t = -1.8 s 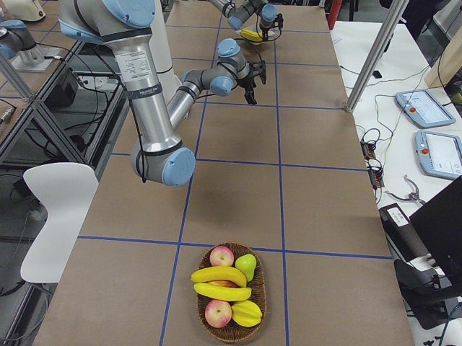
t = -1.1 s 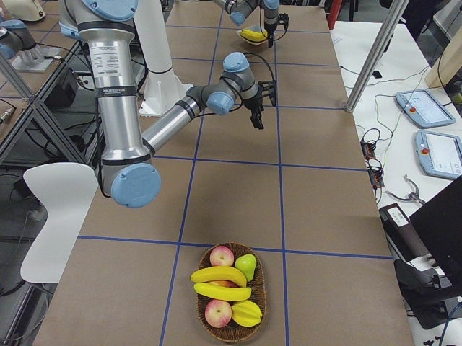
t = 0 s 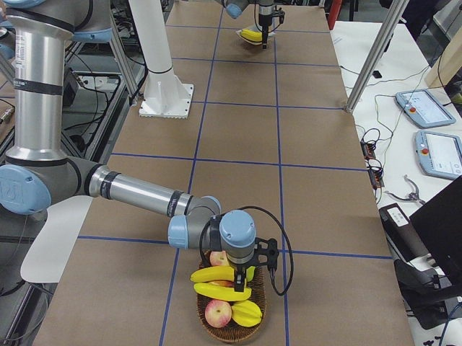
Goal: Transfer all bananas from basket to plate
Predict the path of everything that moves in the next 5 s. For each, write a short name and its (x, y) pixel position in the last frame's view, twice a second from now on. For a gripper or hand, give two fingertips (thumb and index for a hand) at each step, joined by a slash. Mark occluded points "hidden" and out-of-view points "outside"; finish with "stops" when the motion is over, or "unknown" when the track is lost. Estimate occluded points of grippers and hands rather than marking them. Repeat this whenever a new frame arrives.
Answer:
straight yellow banana: (222, 292) (222, 292) (223, 292) (223, 294) (224, 295) (226, 296) (232, 292) (239, 287) (249, 271) (259, 250) (263, 204)
robot's left gripper: (264, 41)/(264, 49) (265, 39)/(264, 46) (265, 38)/(264, 46) (265, 38)/(265, 45) (265, 38)/(264, 45) (264, 37)/(264, 45) (264, 37)/(263, 44) (264, 37)/(263, 44) (263, 38)/(263, 45) (264, 39)/(263, 46) (262, 51)/(259, 56)
robot's right gripper: (243, 254)/(241, 281) (239, 273)/(235, 301) (233, 278)/(228, 305) (232, 282)/(227, 304) (231, 283)/(227, 304) (230, 285)/(226, 303) (236, 285)/(234, 297) (243, 283)/(242, 295) (252, 277)/(251, 290) (266, 246)/(267, 259) (274, 193)/(275, 204)

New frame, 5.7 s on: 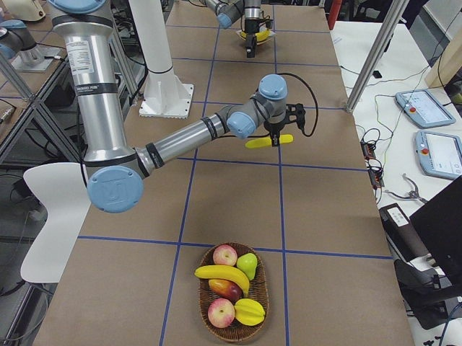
straight yellow banana: (269, 141) (260, 110) (255, 93) (253, 87) (251, 81) (250, 77) (250, 76) (252, 74) (255, 67) (262, 48) (269, 30)
robot's left gripper: (252, 58)/(248, 59) (248, 62)/(243, 61) (248, 71)/(242, 68) (245, 73)/(238, 70) (241, 76)/(234, 73) (240, 78)/(233, 75) (238, 79)/(233, 77) (237, 80)/(234, 79) (245, 74)/(243, 74) (258, 52)/(257, 54) (258, 31)/(257, 35)
robot's right gripper: (274, 135)/(275, 143) (265, 102)/(265, 110) (255, 86)/(253, 94) (250, 81)/(249, 88) (251, 76)/(249, 83) (251, 73)/(249, 80) (251, 72)/(249, 79) (253, 67)/(251, 79) (258, 67)/(253, 85) (258, 75)/(254, 92) (260, 79)/(255, 96)

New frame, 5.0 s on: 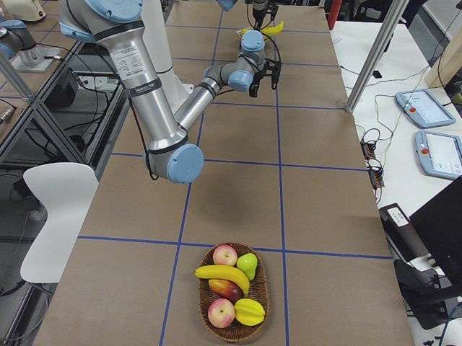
straight yellow banana: (269, 30) (265, 31) (261, 32) stops
robot's left gripper: (259, 32)/(257, 36) (254, 26)/(252, 30) (249, 28)/(246, 33) (247, 28)/(244, 33) (247, 29)/(244, 34) (247, 30)/(244, 35) (247, 30)/(244, 35) (250, 28)/(244, 39) (251, 32)/(244, 43) (250, 37)/(244, 47) (254, 33)/(249, 42)
robot's right gripper: (260, 79)/(255, 96) (260, 82)/(255, 99) (260, 84)/(255, 100) (260, 84)/(255, 101) (260, 84)/(255, 101) (260, 84)/(255, 100) (260, 84)/(255, 100) (260, 83)/(255, 100) (264, 95)/(258, 112) (269, 135)/(265, 153) (251, 184)/(250, 205)

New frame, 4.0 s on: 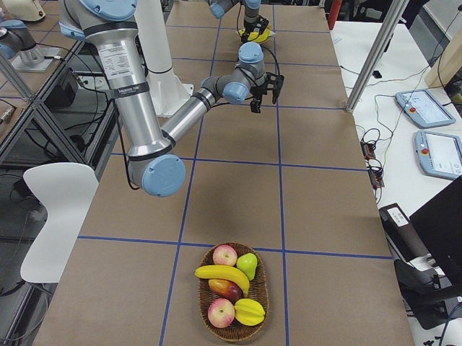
curved yellow banana: (224, 275) (224, 275) (224, 275) (224, 275) (224, 275) (224, 275) (224, 275) (225, 275) (225, 275) (225, 275) (235, 271)
robot's left gripper: (251, 32)/(244, 43) (250, 36)/(244, 47) (254, 34)/(249, 42) (264, 19)/(261, 26) (266, 13)/(263, 20) stops
robot's right gripper: (264, 94)/(258, 110) (269, 132)/(265, 151) (252, 182)/(252, 203) (227, 223)/(227, 247) (215, 247)/(213, 272) (212, 256)/(211, 281) (211, 257)/(210, 283) (211, 256)/(210, 281) (209, 259)/(209, 280) (207, 267)/(208, 279) (216, 270)/(218, 282)

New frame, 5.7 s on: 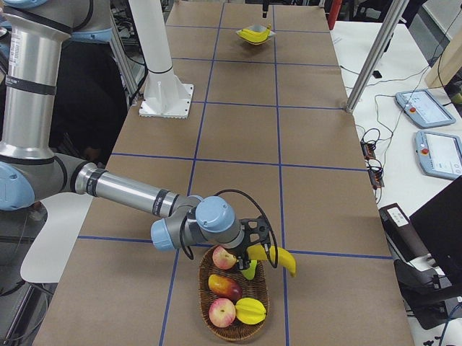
curved yellow banana: (272, 256) (282, 204) (291, 152) (297, 105) (284, 85) (274, 70) (269, 60) (264, 51) (263, 48) stops
human hand on the left: outside outside outside outside outside (53, 159)/(48, 165) (59, 154)/(56, 161) (65, 150)/(63, 157) stops
human hand on the right: (87, 154)/(90, 161) outside outside outside outside (73, 160)/(74, 164) (70, 157)/(69, 162) (67, 154)/(63, 160) (67, 154)/(62, 160) stops
robot's left gripper: (265, 12)/(264, 18) (270, 14)/(269, 20) (277, 25)/(278, 29) (278, 37)/(280, 39) (276, 41)/(279, 43) (272, 45)/(275, 44) (267, 48)/(270, 45) (263, 49)/(266, 45) (260, 51)/(263, 46) (259, 52)/(261, 49) (258, 53)/(260, 51)
robot's right gripper: (244, 252)/(246, 264) (278, 202)/(278, 213) (294, 132)/(292, 142) (277, 94)/(277, 103) (262, 75)/(262, 83) (254, 62)/(253, 71) (246, 51)/(246, 60) (245, 42)/(245, 51) (245, 39)/(245, 48) (245, 39)/(245, 48) (244, 36)/(245, 51)

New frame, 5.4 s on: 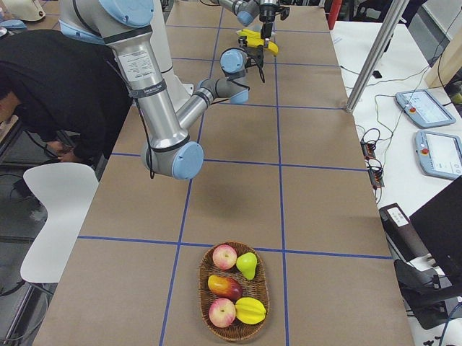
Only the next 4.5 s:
curved yellow banana: (265, 45) (268, 32) (271, 19) (275, 7) (266, 11) (257, 16) (256, 19) (255, 22) (254, 27) (254, 32)
human hand on the left: (62, 148)/(60, 155) (61, 148)/(58, 155) (60, 149)/(57, 156) (59, 150)/(55, 156) (55, 157)/(50, 163) (52, 164)/(45, 169) outside outside outside outside
robot's left gripper: (263, 51)/(265, 49) (272, 38)/(272, 38) (278, 24)/(278, 25) (278, 10)/(277, 15) (268, 11)/(266, 17) (259, 18)/(257, 24) (257, 20)/(255, 26) (257, 21)/(255, 27) (260, 20)/(256, 33) (260, 22)/(255, 33)
robot's right gripper: (246, 43)/(247, 63) (256, 62)/(255, 81) (268, 76)/(266, 95) (273, 86)/(270, 105) (273, 91)/(270, 109) (272, 91)/(270, 109) (272, 91)/(270, 110) (272, 91)/(270, 109) (271, 89)/(269, 107) (270, 86)/(268, 105)

